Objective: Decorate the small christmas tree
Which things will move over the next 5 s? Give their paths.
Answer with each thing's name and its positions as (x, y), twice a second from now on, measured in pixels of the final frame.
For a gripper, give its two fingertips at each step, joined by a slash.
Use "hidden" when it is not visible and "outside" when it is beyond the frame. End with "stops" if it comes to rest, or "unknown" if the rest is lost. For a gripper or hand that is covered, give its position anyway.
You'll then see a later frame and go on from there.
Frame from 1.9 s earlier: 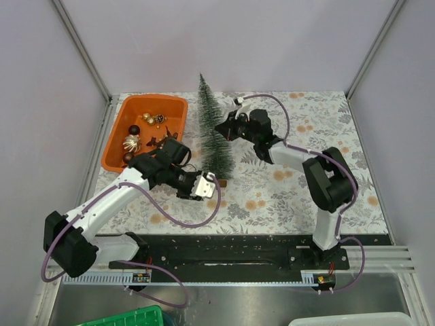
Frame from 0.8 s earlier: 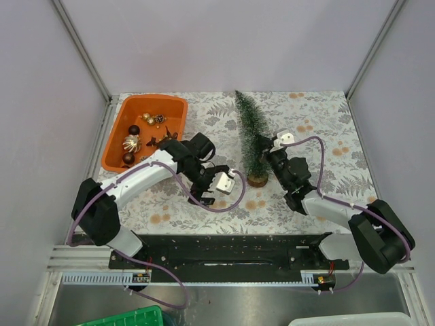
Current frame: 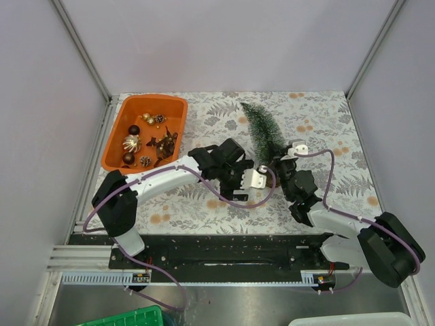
small green christmas tree: (266, 141) (269, 144) (271, 146) (271, 146) (271, 146) (273, 145) (274, 147) (275, 149) (269, 153) (260, 159) (247, 164)
robot's left gripper: (242, 179)/(238, 200) (258, 195)/(252, 212) (257, 196)/(253, 209) (258, 201)/(257, 205) (265, 196)/(263, 208) (266, 199)/(266, 203) (249, 197)/(249, 197) (224, 181)/(224, 181) (189, 142)/(189, 142) (206, 105)/(206, 105) (239, 101)/(240, 102)
robot's right gripper: (270, 141)/(270, 141) (275, 143)/(275, 143) (275, 144)/(275, 144) (275, 144)/(275, 144) (275, 144)/(275, 144) (277, 144)/(277, 144) (277, 145)/(277, 145) (280, 147)/(280, 147) (277, 148)/(277, 148) (264, 156)/(264, 156) (247, 162)/(247, 162)

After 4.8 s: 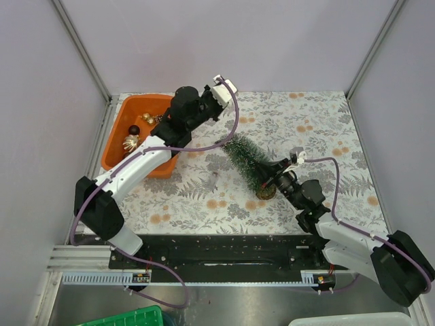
small green christmas tree: (249, 164) (241, 164) (247, 173) stops
robot's left gripper: (229, 96)/(229, 96) (269, 101)/(270, 103) (280, 118)/(280, 119) (285, 126)/(285, 128) (285, 127)/(285, 128) (283, 126)/(283, 127) (283, 125)/(283, 125) (282, 124)/(282, 125) (282, 121)/(282, 122) (282, 121)/(282, 122) (280, 118)/(280, 125)
robot's right gripper: (251, 161)/(251, 161) (240, 163)/(243, 161) (263, 160)/(271, 154) (259, 145)/(272, 143) (255, 134)/(267, 131) (258, 127)/(268, 121) (256, 122)/(263, 116) (255, 126)/(263, 117) (251, 133)/(259, 122) (252, 122)/(258, 113) (260, 116)/(260, 116)

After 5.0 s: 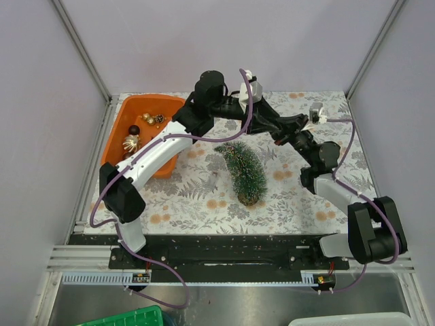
robot's left gripper: (280, 116)/(279, 128) (243, 93)/(250, 118) (207, 119)/(218, 144) (214, 121)/(222, 143) (221, 123)/(225, 137) (230, 131)/(232, 138) (235, 129)/(235, 132) (234, 107)/(237, 121) (204, 84)/(218, 106) (152, 77)/(176, 90) (150, 125)/(170, 132)
robot's right gripper: (263, 115)/(263, 115) (305, 116)/(305, 116) (303, 158)/(303, 158) (271, 189)/(271, 189) (240, 199)/(240, 199) (225, 188)/(225, 188) (226, 184)/(230, 183) (223, 197)/(233, 193) (237, 211)/(250, 204) (246, 195)/(258, 178) (261, 171)/(277, 157)

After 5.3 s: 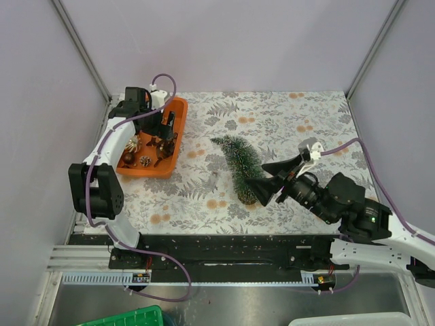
brown ribbon bow with gold bells: (164, 144) (164, 144) (164, 144) (164, 144) (164, 144) (164, 144) (164, 144) (164, 144) (167, 145) (176, 150) (179, 143)
orange plastic bin: (145, 134) (145, 134) (145, 134) (145, 134) (145, 134) (145, 134) (145, 134) (145, 134) (148, 135) (154, 137) (158, 139)
frosted pine cone: (145, 161) (145, 161) (145, 161) (145, 161) (145, 161) (145, 161) (145, 161) (145, 161) (148, 162) (156, 163) (158, 164)
ribbed gold bauble: (132, 143) (132, 143) (132, 143) (132, 143) (132, 143) (132, 143) (132, 143) (132, 143) (132, 143) hidden (142, 148)
robot's left gripper: (153, 129)/(172, 136) (160, 134)/(168, 138) (160, 135)/(169, 140) (166, 144)/(168, 145) (167, 120)/(167, 120) (166, 114)/(183, 123) (161, 123)/(177, 127) (157, 137)/(171, 140) (166, 142)/(174, 144) (180, 153)/(181, 153) (182, 139)/(182, 139)
robot's right gripper: (245, 179)/(261, 165) (250, 178)/(266, 165) (256, 176)/(271, 163) (257, 176)/(271, 163) (254, 176)/(269, 162) (254, 176)/(268, 162) (252, 180)/(267, 165) (248, 181)/(264, 167) stops

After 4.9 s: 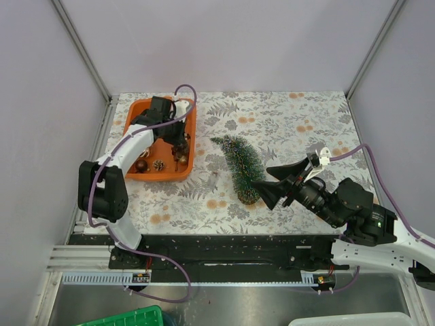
brown ribbon bow with gold bells: (180, 147) (172, 125) (164, 120) (170, 156) (173, 160) (192, 160) (212, 160) (231, 160) (235, 157) (241, 153) (243, 152)
robot's left gripper: (184, 143)/(184, 143) (171, 111)/(171, 111) (160, 118)/(160, 118) (164, 151)/(164, 151) (169, 155)/(169, 155) (185, 156)/(185, 156) (216, 152)/(216, 152) (230, 154)/(230, 154) (236, 152)/(236, 152) (240, 145)/(240, 147) (237, 128)/(243, 156)
robot's right gripper: (250, 182)/(265, 169) (249, 182)/(264, 169) (230, 173)/(248, 154) (181, 163)/(195, 135) (177, 161)/(188, 135) (214, 150)/(215, 148) (251, 161)/(257, 150) (248, 166)/(258, 153) (243, 154)/(243, 154) (260, 145)/(260, 145) (254, 141)/(254, 141)

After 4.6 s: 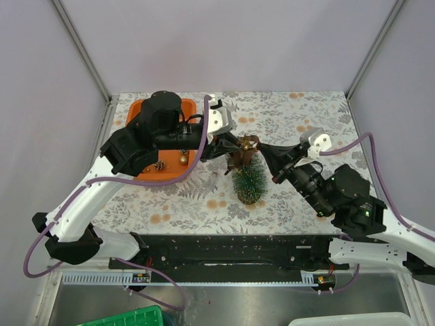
brown ribbon bow with gold bells: (243, 152) (243, 152) (243, 160) (245, 168) (249, 171) (249, 172) (247, 185) (246, 206) stops
robot's left gripper: (239, 142)/(240, 148) (235, 124)/(242, 156) (215, 120)/(224, 156) (210, 127)/(220, 160) (210, 132)/(219, 163) (215, 132)/(224, 163) (212, 119)/(223, 151) (190, 108)/(206, 137) (155, 119)/(174, 140) (164, 132)/(180, 141) (174, 140)/(188, 147)
robot's right gripper: (258, 144)/(258, 144) (258, 138)/(258, 138) (262, 148)/(262, 148) (265, 161)/(265, 161) (267, 164)/(268, 163) (264, 164)/(281, 159) (278, 168)/(297, 164) (281, 167)/(301, 162) (282, 166)/(303, 162) (282, 164)/(302, 160) (273, 160)/(294, 156)

